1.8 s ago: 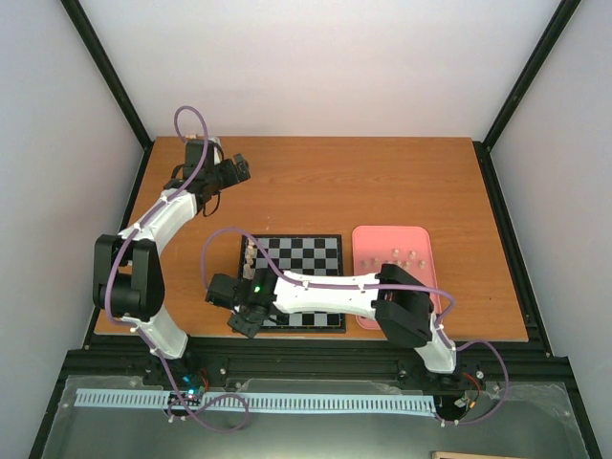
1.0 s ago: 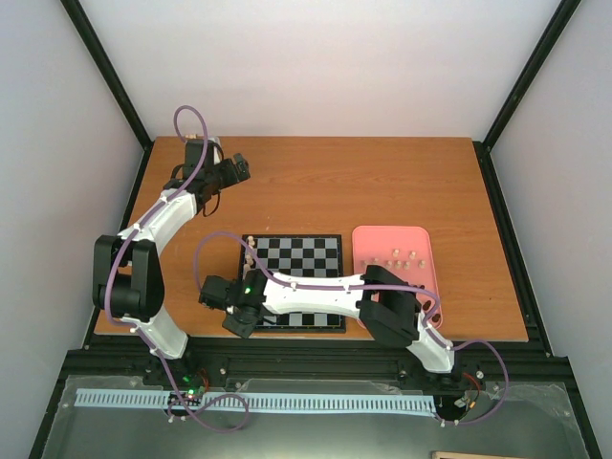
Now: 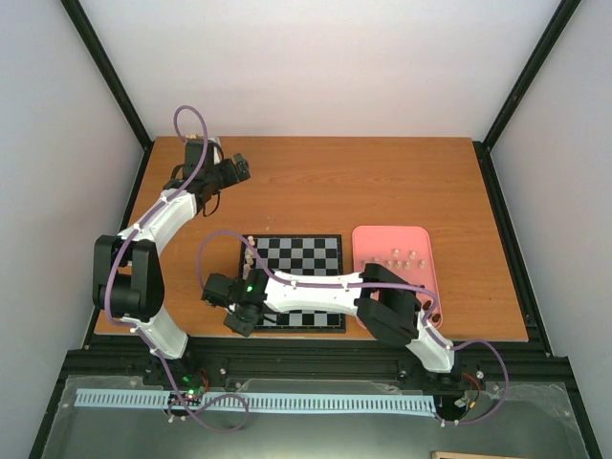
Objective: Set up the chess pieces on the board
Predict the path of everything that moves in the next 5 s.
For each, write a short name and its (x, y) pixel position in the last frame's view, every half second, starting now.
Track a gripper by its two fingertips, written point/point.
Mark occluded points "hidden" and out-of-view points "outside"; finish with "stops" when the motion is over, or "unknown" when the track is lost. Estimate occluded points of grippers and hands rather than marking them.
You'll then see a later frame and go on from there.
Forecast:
robot's right gripper: (241, 319)/(244, 315) (240, 321)/(243, 315) (242, 324)/(247, 315) (243, 319)/(252, 304) (329, 268)/(344, 259) (363, 256)/(377, 253) (358, 259)/(369, 257) (361, 260)/(369, 258) (363, 260)/(367, 259) (362, 261)/(369, 259) (364, 266)/(372, 264)

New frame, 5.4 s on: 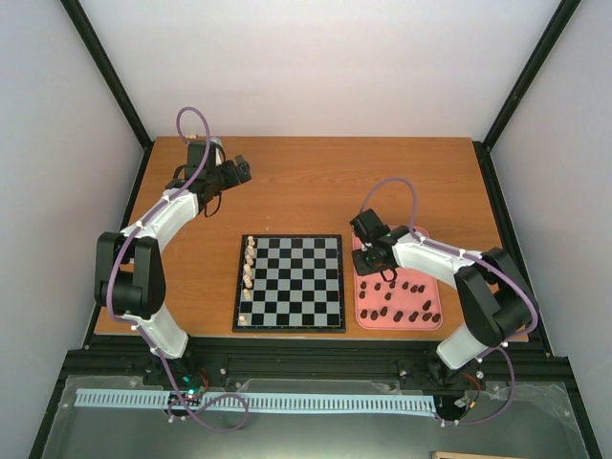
robot's right gripper: (365, 264)/(369, 263) (341, 237)/(345, 236) (278, 238)/(281, 236) (262, 243)/(265, 241) (260, 244)/(263, 241) (261, 243)/(265, 241) (260, 245)/(267, 240) (266, 246)/(279, 236) (315, 245)/(348, 229) (363, 255)/(382, 250) (369, 258)/(381, 256)

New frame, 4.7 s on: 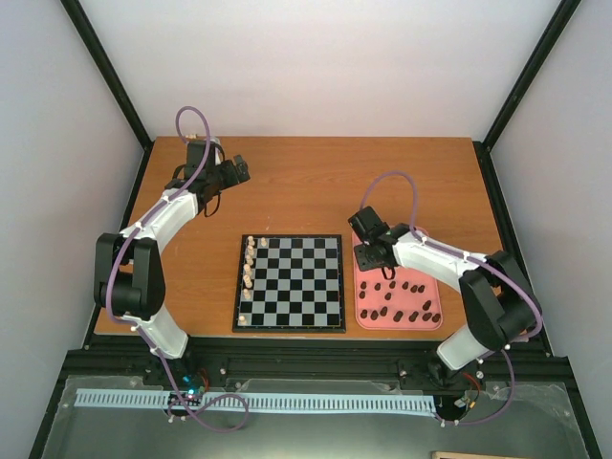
robot's left gripper: (215, 176)/(246, 165) (215, 176)/(246, 165) (215, 176)/(246, 165) (215, 176)/(246, 165) (203, 173)/(235, 160) (195, 177)/(226, 162) stops
robot's right gripper: (365, 258)/(380, 254) (371, 260)/(381, 258) (373, 260)/(377, 259) (318, 235)/(321, 233) (273, 240)/(276, 238) (262, 250)/(264, 248) (260, 252)/(262, 250) (260, 251)/(263, 249) (257, 253)/(266, 247) (267, 256)/(279, 247) (353, 248)/(369, 243)

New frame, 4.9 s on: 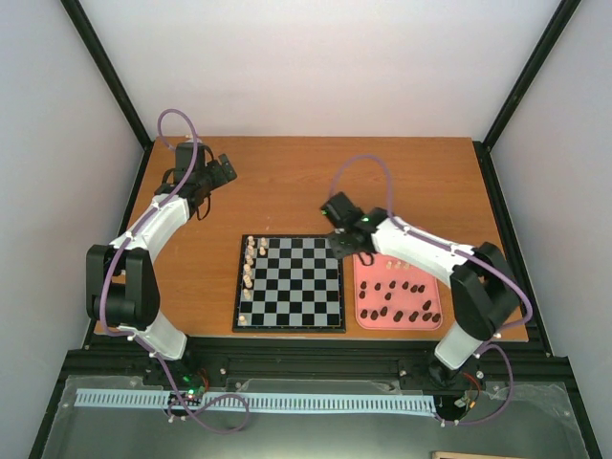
robot's right gripper: (336, 246)/(352, 239) (383, 249)/(398, 247) (392, 251)/(405, 250) (394, 254)/(404, 253) (395, 252)/(399, 252) (369, 230)/(373, 229) (280, 251)/(283, 249) (262, 257)/(265, 254) (263, 265)/(265, 263) stops

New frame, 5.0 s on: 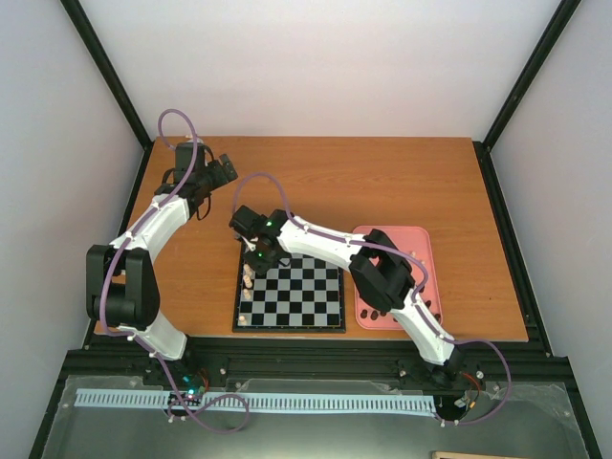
robot's right gripper: (259, 266)/(264, 261) (263, 265)/(274, 256) (338, 244)/(356, 238) (384, 258)/(401, 257) (378, 260)/(391, 258) (381, 260)/(392, 259) (383, 264)/(393, 262) (387, 264)/(391, 264) (349, 243)/(352, 242) (275, 265)/(279, 262) (264, 271)/(267, 268)

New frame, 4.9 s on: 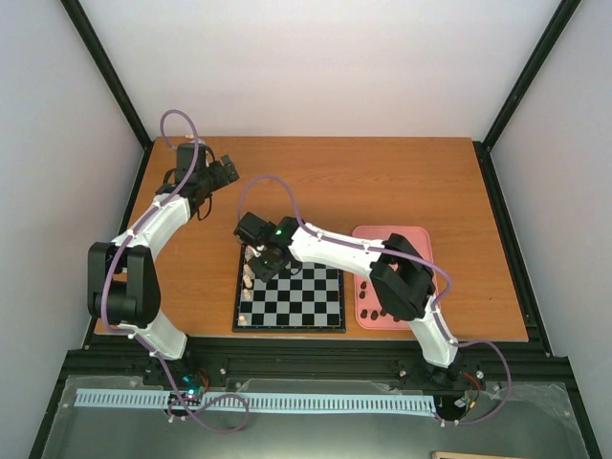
robot's right gripper: (264, 269)/(267, 267) (260, 271)/(263, 269) (260, 274)/(263, 271) (259, 274)/(262, 271) (259, 275)/(264, 271) (258, 277)/(269, 266) (305, 262)/(321, 251) (383, 265)/(401, 262) (389, 263)/(405, 261) (393, 263)/(401, 262) (394, 262)/(398, 262)

